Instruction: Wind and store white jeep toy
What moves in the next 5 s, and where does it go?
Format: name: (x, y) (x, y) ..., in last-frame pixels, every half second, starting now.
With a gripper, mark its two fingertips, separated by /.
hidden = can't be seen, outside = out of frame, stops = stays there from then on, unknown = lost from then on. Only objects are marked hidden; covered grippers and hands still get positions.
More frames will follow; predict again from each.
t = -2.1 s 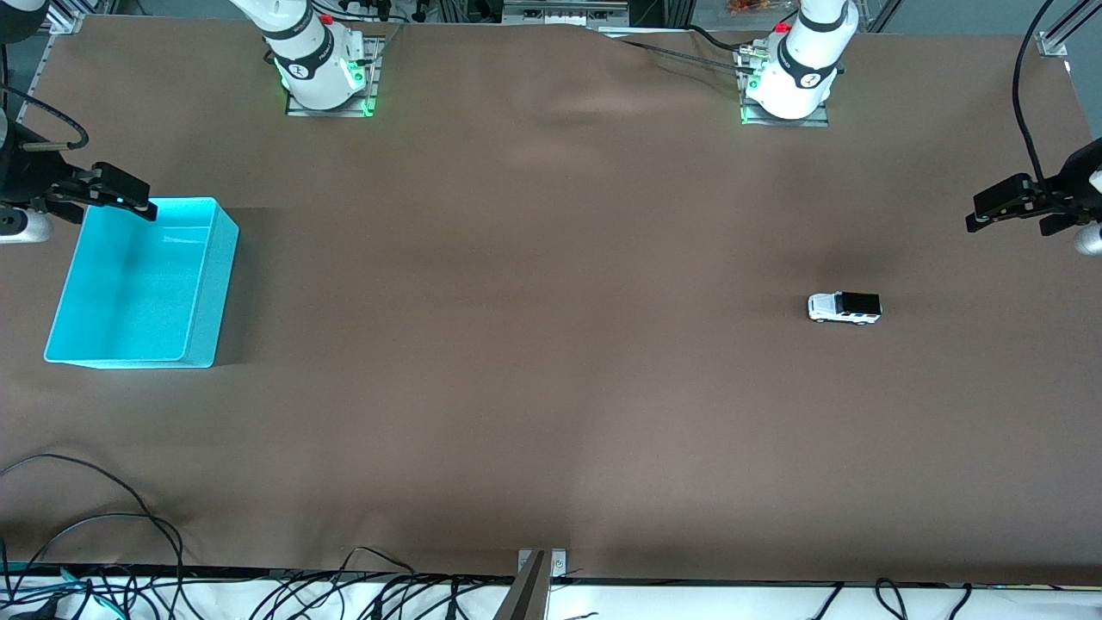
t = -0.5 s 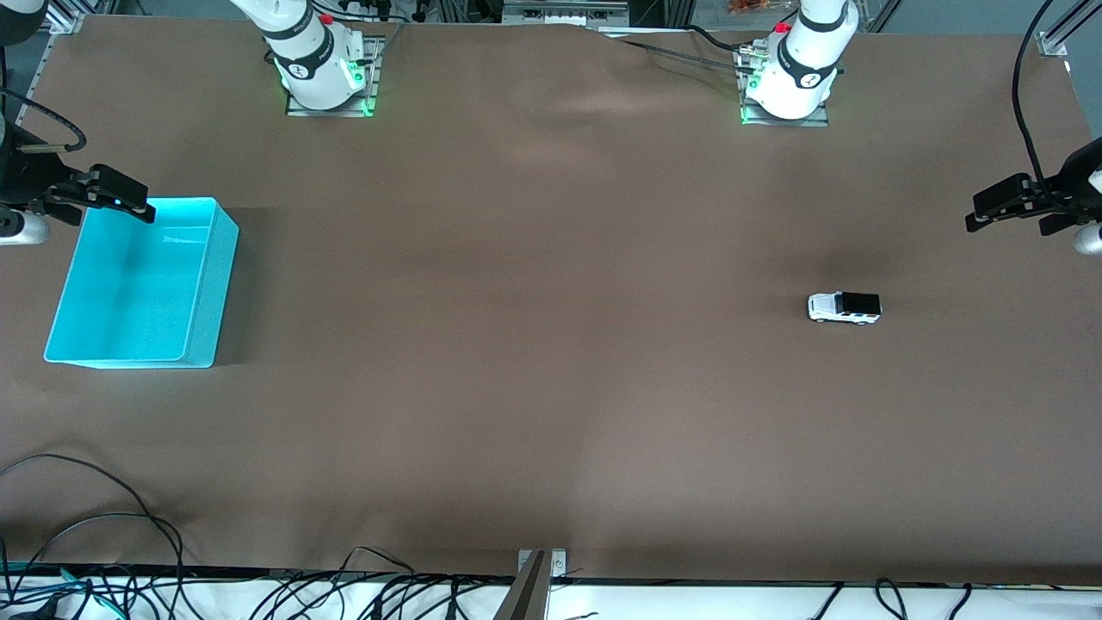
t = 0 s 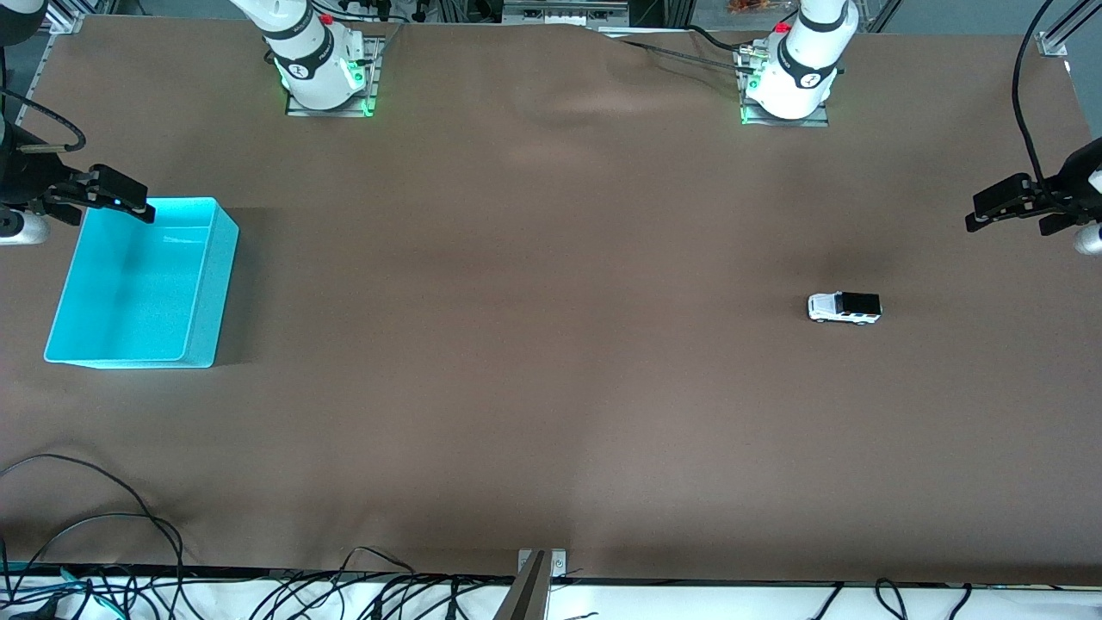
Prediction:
robot's left gripper: (971, 224)/(1040, 227) (971, 224)/(1040, 227) (971, 224)/(1040, 227) (969, 228)/(1037, 230) (962, 265)/(1013, 235) (951, 307)/(968, 254) (916, 323)/(912, 272) (882, 323)/(874, 278) (864, 325)/(857, 282) (856, 323)/(850, 288) (839, 322)/(835, 300)

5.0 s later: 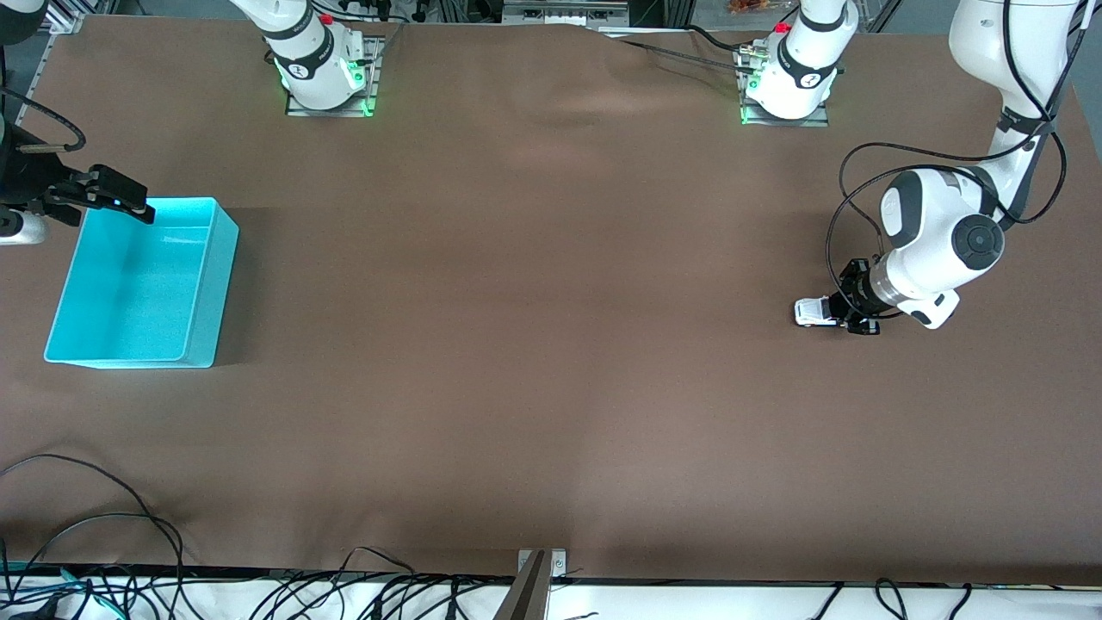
white toy jeep with black roof: (830, 312) (789, 308) (777, 307) (789, 308) (815, 309) (844, 311) (865, 311) (868, 310) (834, 308) (777, 304) (719, 300)
robot's left gripper: (839, 322)/(835, 300) (796, 319)/(792, 296) (783, 317)/(780, 294) (791, 318)/(788, 295) (820, 320)/(817, 298) (852, 321)/(848, 299) (878, 322)/(876, 300) (884, 328)/(882, 291) (917, 338)/(913, 293) (950, 336)/(949, 288) (978, 329)/(1001, 283)

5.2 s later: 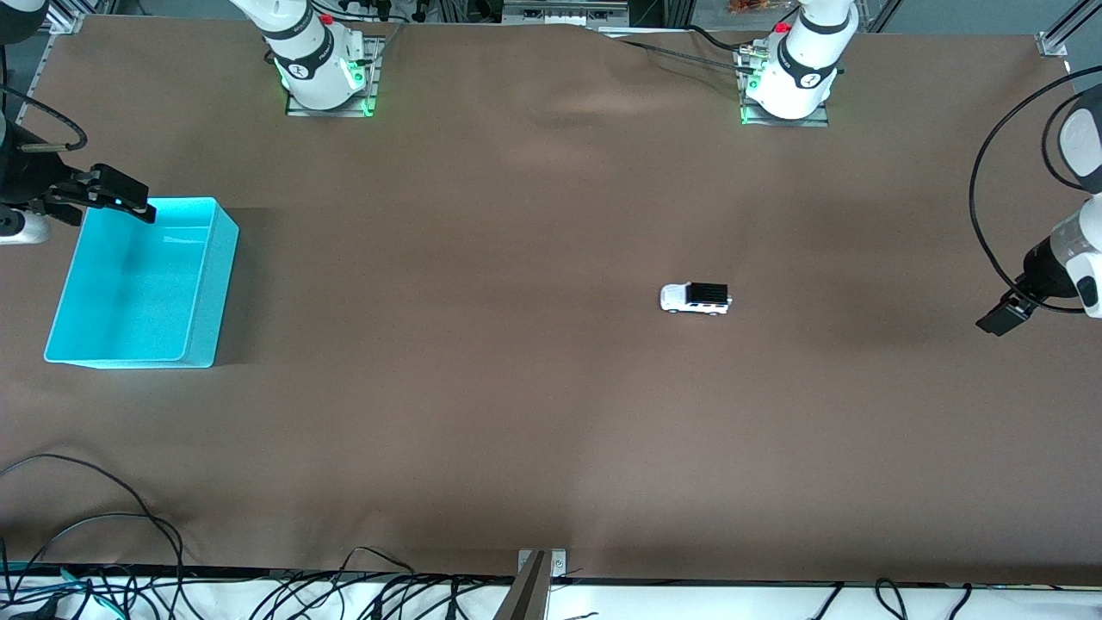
white toy jeep with black roof: (696, 298) (611, 294) (527, 289) (458, 286) (413, 284) (398, 284) stops
robot's left gripper: (984, 325)/(1020, 284) (994, 291)/(1056, 273) (979, 280)/(1044, 274) (983, 263)/(1052, 258) (962, 256)/(1031, 253) (960, 243)/(1033, 240) (955, 241)/(1025, 239) (951, 237)/(1022, 239) (946, 236)/(1016, 239) stops
robot's right gripper: (82, 219)/(150, 217) (82, 219)/(150, 217) (82, 219)/(150, 217) (82, 219)/(150, 217) (82, 219)/(150, 217) (80, 224)/(146, 223) (83, 223)/(149, 224) (96, 228)/(160, 230) (138, 256)/(196, 258) (190, 277)/(243, 282) (234, 278)/(279, 295)

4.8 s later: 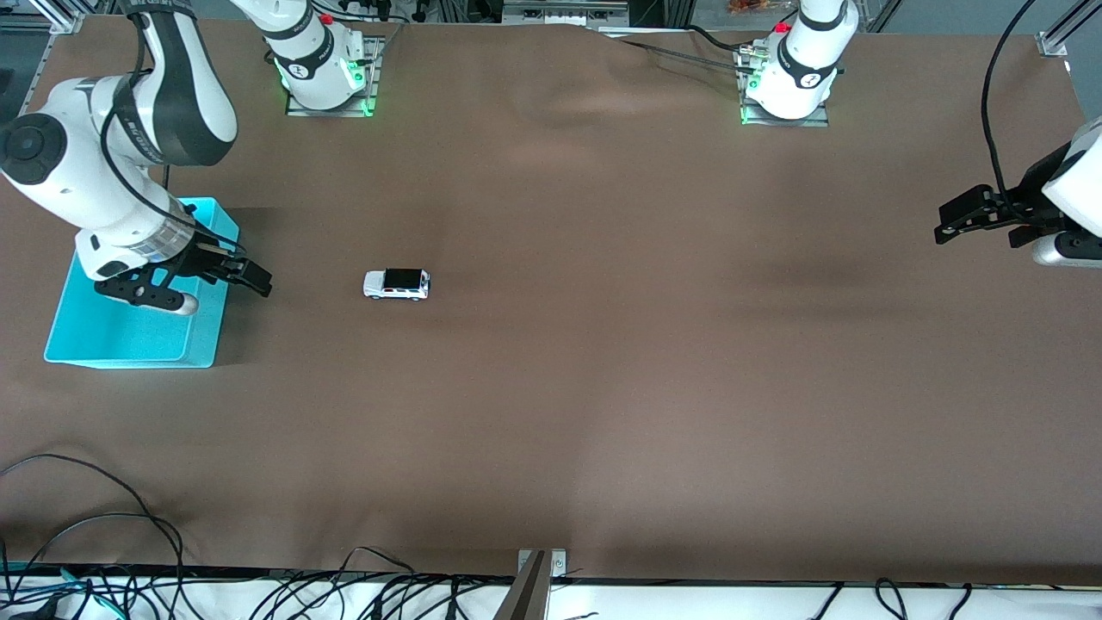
robot's right gripper: (216, 280)/(264, 292) (257, 275)/(295, 301) (293, 281)/(319, 316) (326, 278)/(341, 320) (350, 277)/(355, 321) (378, 265)/(375, 310) (382, 261)/(376, 306) (390, 255)/(384, 300) (396, 251)/(391, 295) (407, 250)/(403, 293) (409, 254)/(405, 292)

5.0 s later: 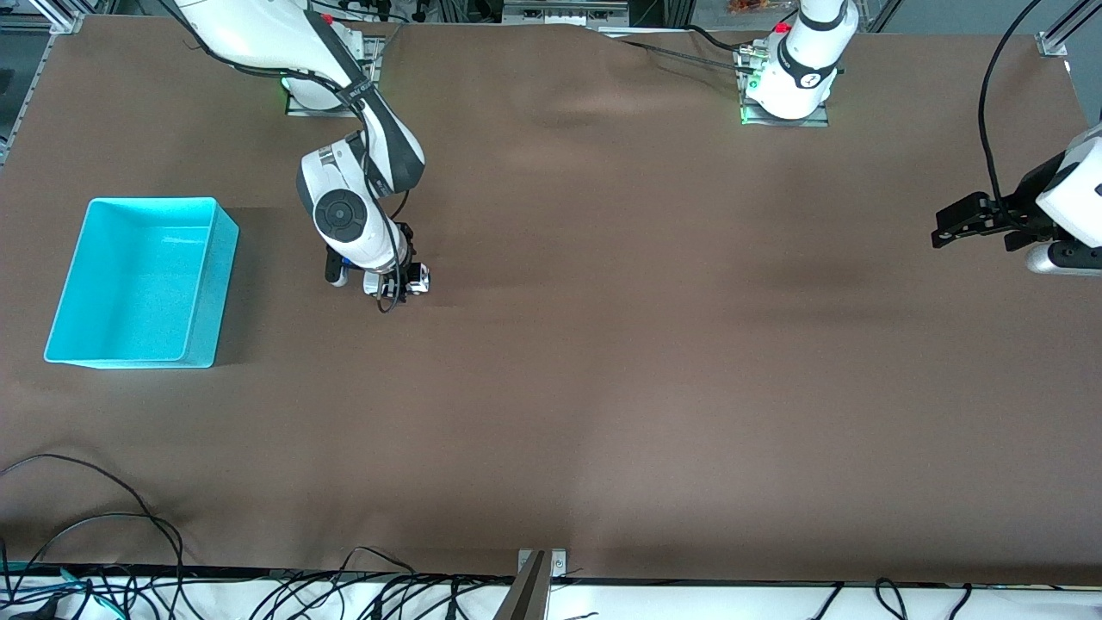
white toy jeep with black roof: (396, 281) (396, 276) (381, 289) (332, 287) (271, 276) (214, 264) (177, 254) (154, 245) (152, 247) stops
robot's right gripper: (409, 254)/(405, 292) (409, 261)/(406, 287) (399, 274)/(395, 300) (345, 274)/(343, 302) (275, 251)/(284, 279) (213, 241)/(228, 267) (174, 231)/(193, 253) (141, 223)/(162, 241) (141, 238)/(164, 254) stops

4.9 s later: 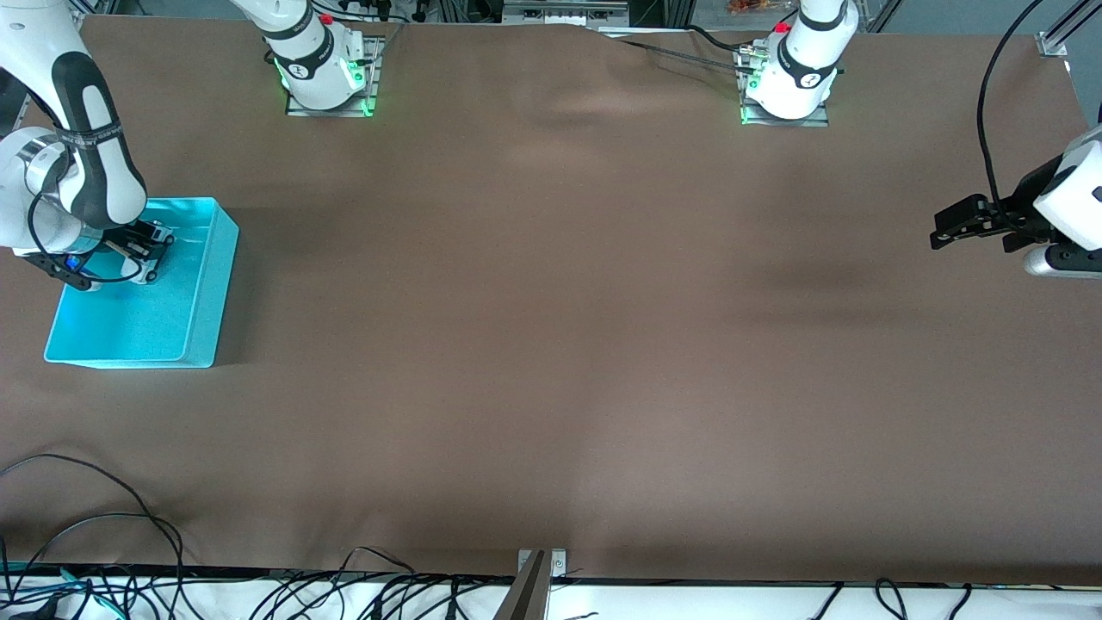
robot's right gripper: (138, 233)/(161, 246) (141, 232)/(164, 245) (122, 222)/(160, 246) (97, 206)/(136, 231) (82, 194)/(125, 217) (36, 160)/(82, 184) (7, 137)/(53, 156) (48, 152)/(104, 163) (69, 161)/(128, 168) (114, 176)/(175, 180) (108, 175)/(172, 179)

